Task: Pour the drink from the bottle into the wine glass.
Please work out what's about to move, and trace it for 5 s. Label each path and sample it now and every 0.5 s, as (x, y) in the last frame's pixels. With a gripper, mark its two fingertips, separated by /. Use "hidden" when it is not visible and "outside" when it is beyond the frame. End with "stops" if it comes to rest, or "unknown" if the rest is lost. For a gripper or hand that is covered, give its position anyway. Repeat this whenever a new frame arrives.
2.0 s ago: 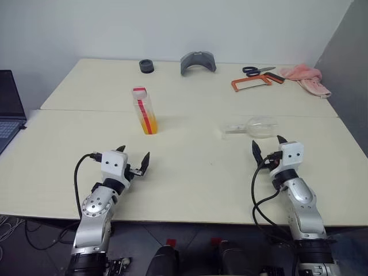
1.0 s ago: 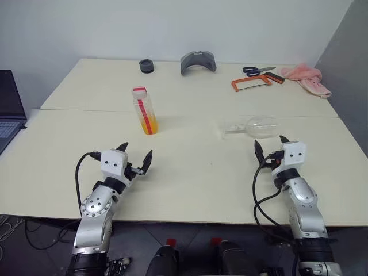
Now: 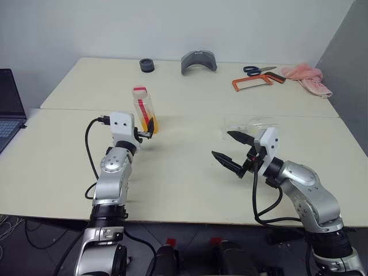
clear bottle of orange drink: (145, 112) (145, 112) (145, 112) (146, 112) (146, 112) (156, 113) (192, 134) (207, 150) (211, 155) (211, 155) (210, 151)
bottle cap with red stripe: (139, 92) (139, 92) (140, 92) (140, 92) (141, 91) (150, 93) (190, 111) (209, 128) (214, 135) (216, 136) (216, 133)
left gripper: (127, 113)/(152, 117) (130, 102)/(155, 105) (133, 97)/(155, 100) (135, 95)/(155, 97) (136, 92)/(154, 94) (147, 93)/(163, 95) (192, 112)/(207, 121) (213, 129)/(224, 144) (219, 137)/(227, 153) (220, 138)/(228, 155) (219, 135)/(227, 151)
right gripper: (212, 151)/(227, 132) (209, 150)/(224, 130) (207, 150)/(222, 129) (207, 150)/(221, 128) (206, 150)/(220, 128) (208, 148)/(223, 125) (215, 143)/(231, 120) (212, 137)/(228, 118) (207, 140)/(219, 124) (209, 140)/(218, 125) (217, 145)/(228, 119)

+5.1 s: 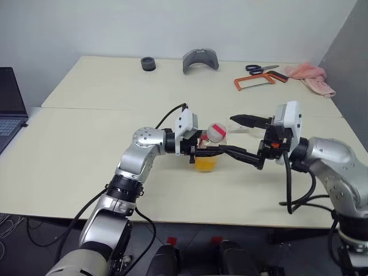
clear bottle of orange drink: (209, 150) (213, 149) (215, 149) (214, 153) (213, 153) (215, 148) (213, 149) (213, 148) (214, 146) stops
bottle cap with red stripe: (216, 132) (219, 130) (221, 131) (219, 136) (217, 134) (218, 129) (217, 132) (217, 129) (217, 125) (219, 125) (220, 124)
right gripper: (219, 146)/(229, 118) (205, 132)/(223, 116) (209, 136)/(219, 122) (211, 146)/(214, 123) (208, 141)/(218, 115) (203, 129)/(223, 111) (206, 137)/(213, 120) (209, 137)/(214, 117) (208, 130)/(221, 107) (208, 127)/(226, 108) (215, 132)/(233, 113)

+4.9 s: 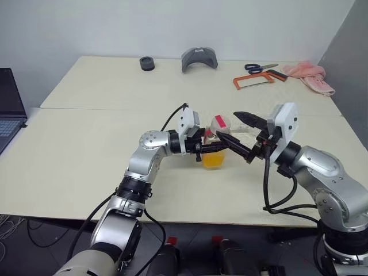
right gripper: (216, 132)/(233, 113) (214, 133)/(230, 112) (208, 128)/(225, 109) (211, 130)/(228, 112) (215, 134)/(231, 116) (219, 137)/(233, 119) (221, 137)/(236, 118) (214, 134)/(229, 114) (210, 128)/(223, 111) (210, 125)/(220, 113) (215, 122)/(224, 111)

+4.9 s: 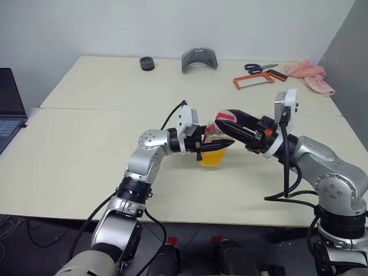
clear bottle of orange drink: (216, 143) (216, 143) (216, 142) (204, 132) (148, 114) (121, 117) (114, 121) (113, 121) (113, 121) (113, 121) (108, 123)
bottle cap with red stripe: (226, 118) (224, 121) (250, 187) (266, 227) hidden hidden hidden hidden hidden hidden hidden
left gripper: (225, 126)/(235, 141) (225, 127)/(234, 143) (224, 127)/(233, 143) (208, 117)/(219, 129) (141, 98)/(157, 101) (109, 101)/(132, 103) (102, 115)/(128, 117) (109, 136)/(134, 136) (141, 150)/(163, 158) (171, 146)/(186, 163) (178, 147)/(191, 166)
right gripper: (215, 121)/(225, 110) (213, 125)/(222, 113) (210, 129)/(224, 108) (213, 133)/(229, 107) (184, 143)/(199, 118) (160, 148)/(174, 122) (160, 154)/(172, 128) (176, 164)/(187, 141) (206, 159)/(219, 147) (233, 133)/(241, 129) (238, 121)/(245, 117)

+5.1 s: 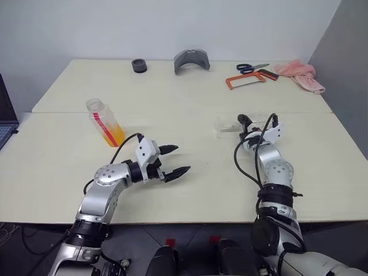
clear wine glass: (247, 126) (244, 125) (241, 121) (239, 110) (231, 122) (178, 123) (177, 126) (177, 126) (177, 126) (179, 126) (182, 125)
left gripper: (179, 147)/(191, 167) (177, 148)/(189, 168) (177, 148)/(189, 168) (177, 146)/(189, 167) (158, 151)/(173, 167) (133, 148)/(152, 162) (132, 145)/(151, 160) (133, 136)/(154, 152) (133, 132)/(155, 148) (108, 146)/(134, 152) (98, 135)/(125, 138)
right gripper: (238, 119)/(244, 115) (232, 119)/(237, 112) (227, 121)/(237, 114) (224, 121)/(231, 117) (219, 129)/(228, 126) (170, 134)/(179, 129) (169, 140)/(179, 131) (164, 143)/(178, 121) (178, 148)/(192, 131) (195, 167)/(205, 143) (195, 173)/(205, 146)

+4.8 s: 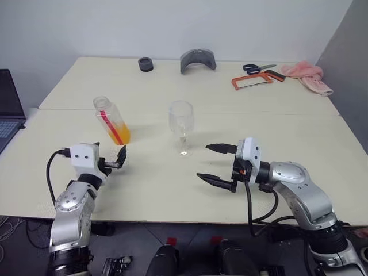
clear bottle of orange drink: (113, 121) (113, 121) (113, 121) (122, 120) (139, 104) (151, 88) (154, 82) (156, 78) (157, 74) (155, 70) (154, 68)
left gripper: (99, 142)/(126, 145) (95, 125)/(123, 127) (94, 113)/(121, 115) (109, 108)/(130, 112) (136, 88)/(151, 100) (158, 75)/(164, 93) (166, 73)/(166, 92) (170, 70)/(167, 90) (171, 67)/(167, 87) (170, 65)/(165, 84) (169, 63)/(164, 82)
right gripper: (196, 174)/(205, 147) (194, 173)/(204, 144) (193, 171)/(202, 143) (197, 163)/(208, 135) (202, 149)/(216, 123) (207, 138)/(223, 116) (215, 140)/(230, 117) (222, 143)/(235, 119) (222, 144)/(236, 121) stops

